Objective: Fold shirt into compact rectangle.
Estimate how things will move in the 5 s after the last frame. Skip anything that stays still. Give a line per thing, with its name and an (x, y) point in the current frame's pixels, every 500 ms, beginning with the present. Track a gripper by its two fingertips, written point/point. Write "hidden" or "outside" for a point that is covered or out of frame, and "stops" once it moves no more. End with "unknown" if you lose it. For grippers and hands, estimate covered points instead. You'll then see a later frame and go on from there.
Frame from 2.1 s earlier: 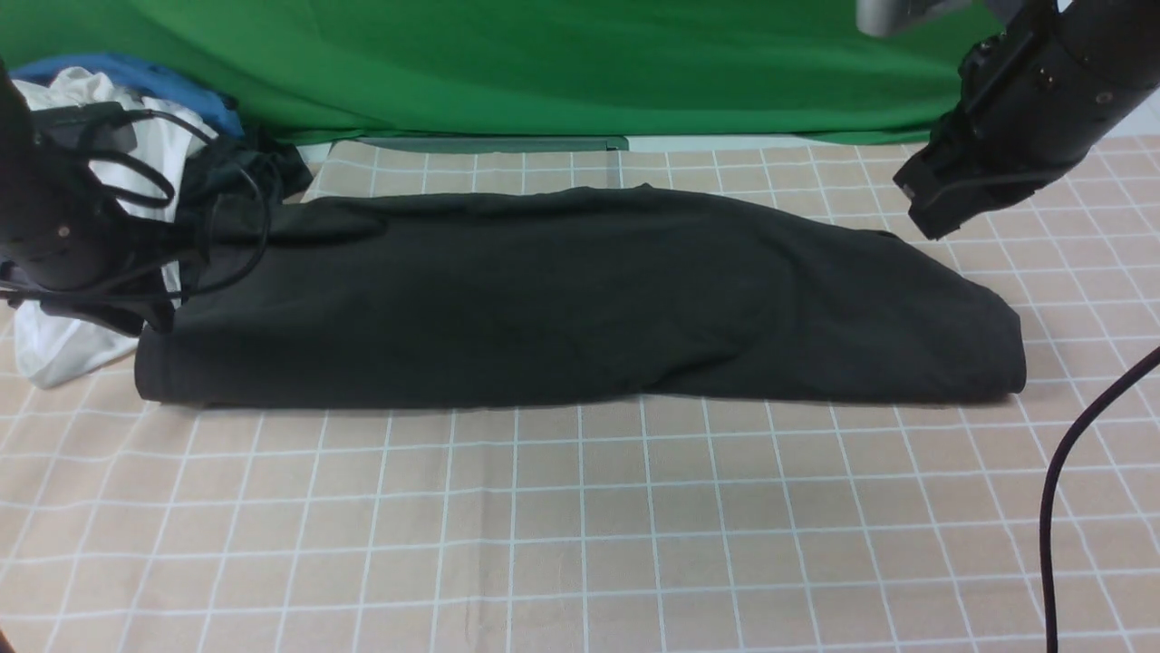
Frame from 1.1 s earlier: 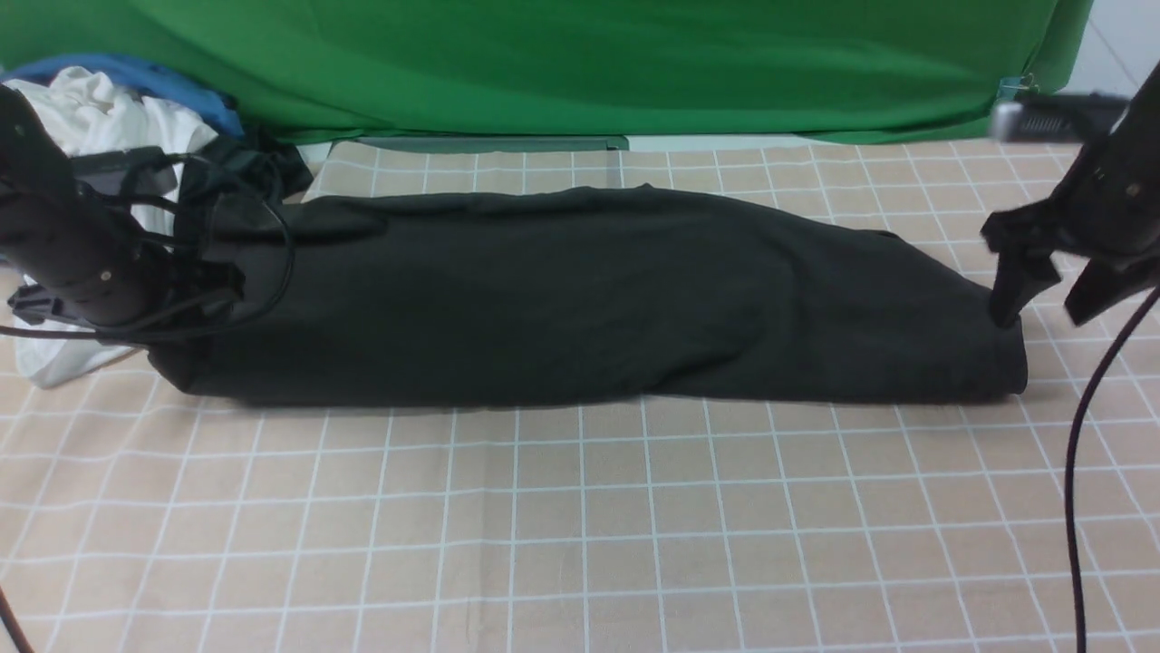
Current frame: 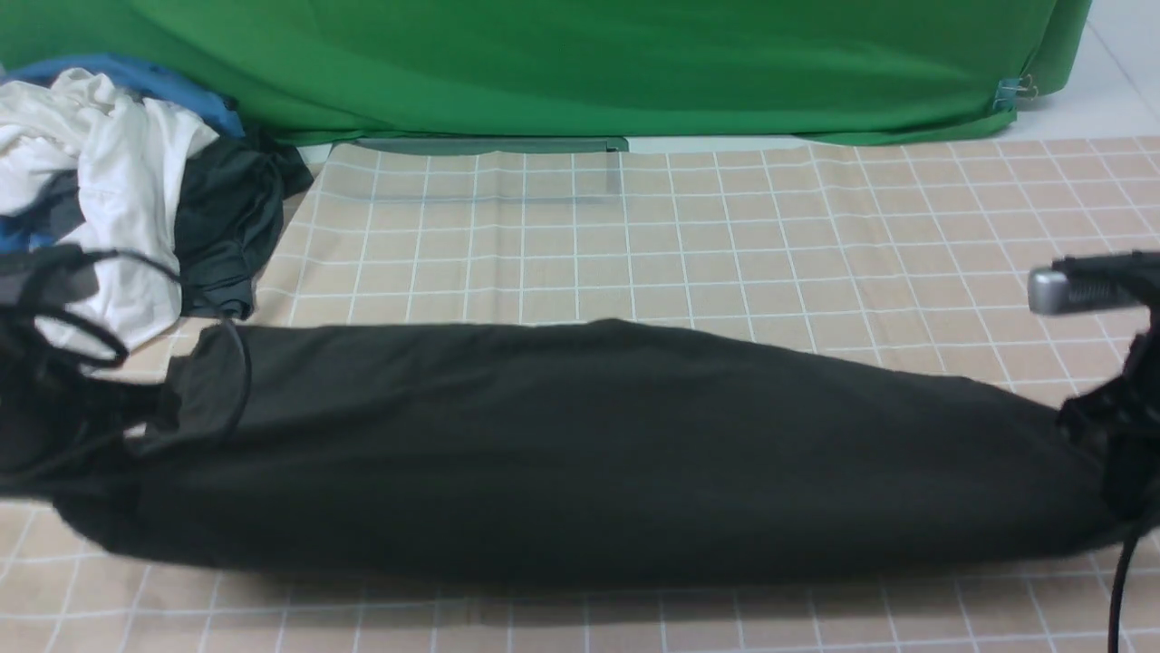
dark grey shirt: (576, 457) (573, 492) (573, 497) (576, 496) (580, 493) (582, 493) (621, 490) (609, 486) (519, 491) (471, 493) (471, 493)
robot's left gripper: (131, 488)/(141, 487) (57, 526)/(112, 522) (232, 409)/(235, 409) (158, 457)/(161, 457) (171, 347)/(174, 347) (165, 517)/(169, 517) (167, 520)/(171, 520) (171, 510)/(175, 511) (179, 509)/(182, 509) (185, 518)/(188, 518) (191, 516)/(194, 516)
robot's right gripper: (1150, 514)/outside (1145, 500)/outside (932, 381)/(937, 381) (962, 422)/(972, 419) (1155, 405)/outside (1075, 527)/outside outside (1000, 262)/(1018, 262) (519, 306)/(535, 304) (350, 385)/(371, 381) (442, 245)/(486, 229)

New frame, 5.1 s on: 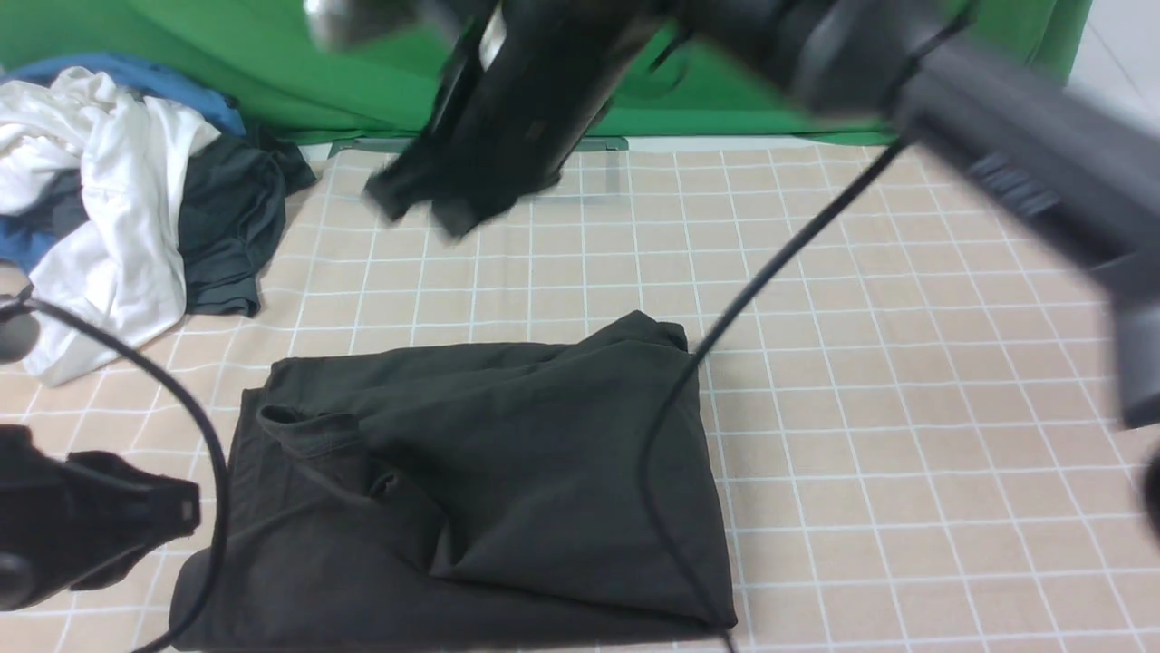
robot's left gripper: (200, 515)/(203, 515) (391, 412)/(394, 412) (438, 530)/(440, 530) (344, 586)/(347, 587) (282, 540)/(285, 540) (226, 487)/(229, 487) (119, 362)/(122, 362) (122, 350)/(126, 350) (129, 368)/(133, 368) (126, 368)/(129, 368) outside
robot's right gripper: (476, 198)/(501, 189) (716, 245)/(721, 242) (909, 232)/(914, 230) (930, 186)/(936, 184) (991, 129)/(997, 127) outside outside outside outside outside outside

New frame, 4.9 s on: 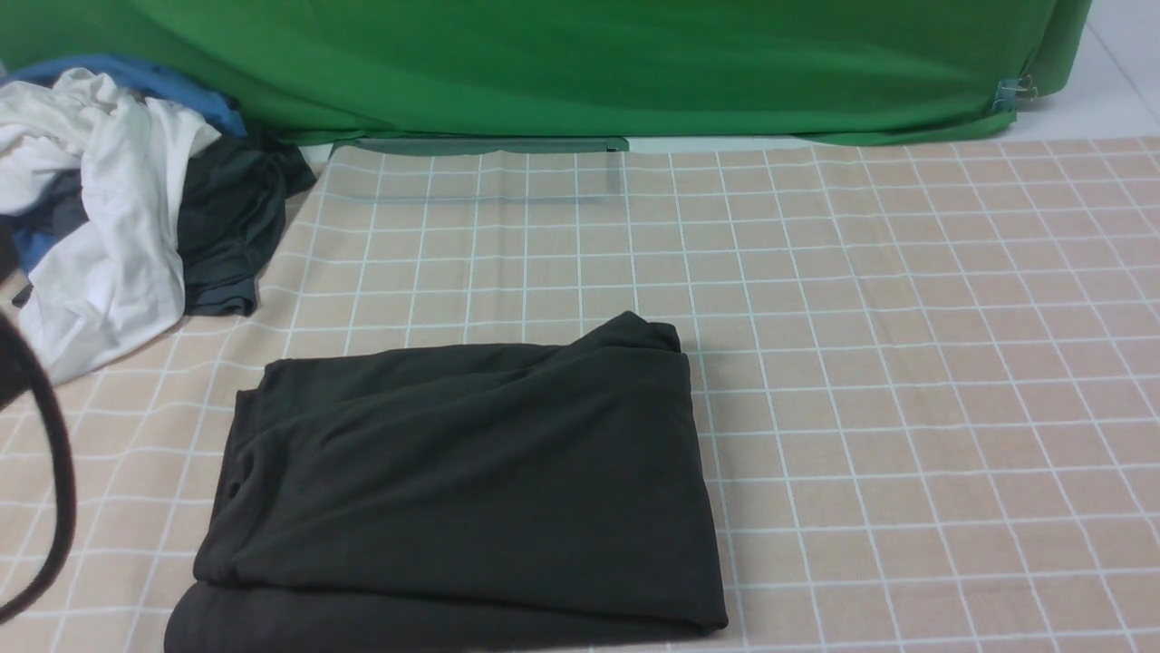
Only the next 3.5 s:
robot's left gripper: (30, 253)/(34, 254) (24, 503)/(29, 503) (69, 561)/(73, 561) stops

